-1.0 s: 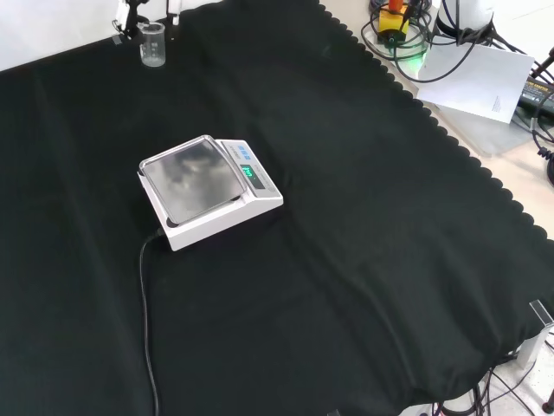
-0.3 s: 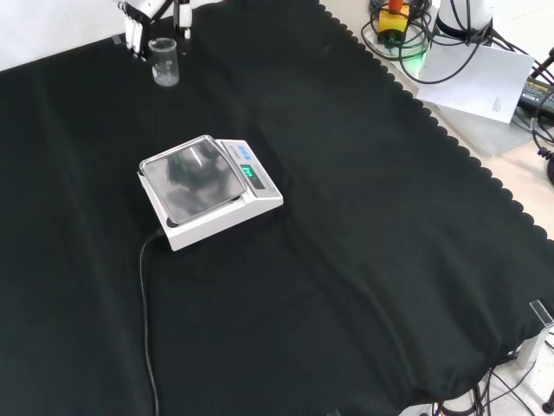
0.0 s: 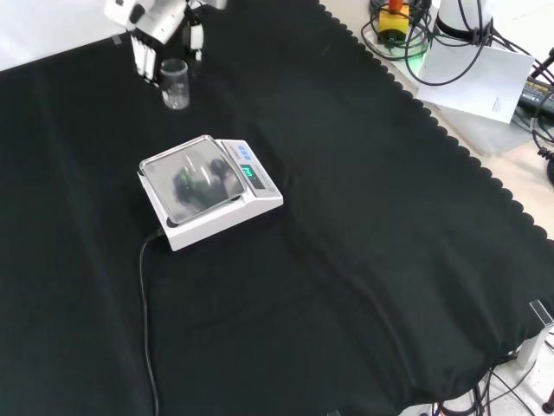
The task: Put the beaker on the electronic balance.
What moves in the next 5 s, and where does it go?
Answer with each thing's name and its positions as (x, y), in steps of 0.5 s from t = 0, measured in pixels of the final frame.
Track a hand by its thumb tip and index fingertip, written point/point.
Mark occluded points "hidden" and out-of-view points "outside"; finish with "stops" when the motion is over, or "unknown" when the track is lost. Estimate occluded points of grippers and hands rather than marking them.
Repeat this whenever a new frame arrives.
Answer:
clear beaker: (175, 84) (196, 115) (192, 133) (191, 145) (192, 150) (197, 156) stops
white five-fingered robot hand: (193, 72)/(164, 86) (213, 103)/(188, 120) (209, 121)/(183, 139) (207, 133)/(182, 150) (207, 137)/(183, 155) (212, 144)/(188, 164) (214, 146)/(189, 167) (219, 148)/(184, 169) (221, 146)/(173, 174) (224, 141)/(163, 176) (215, 131)/(138, 161)

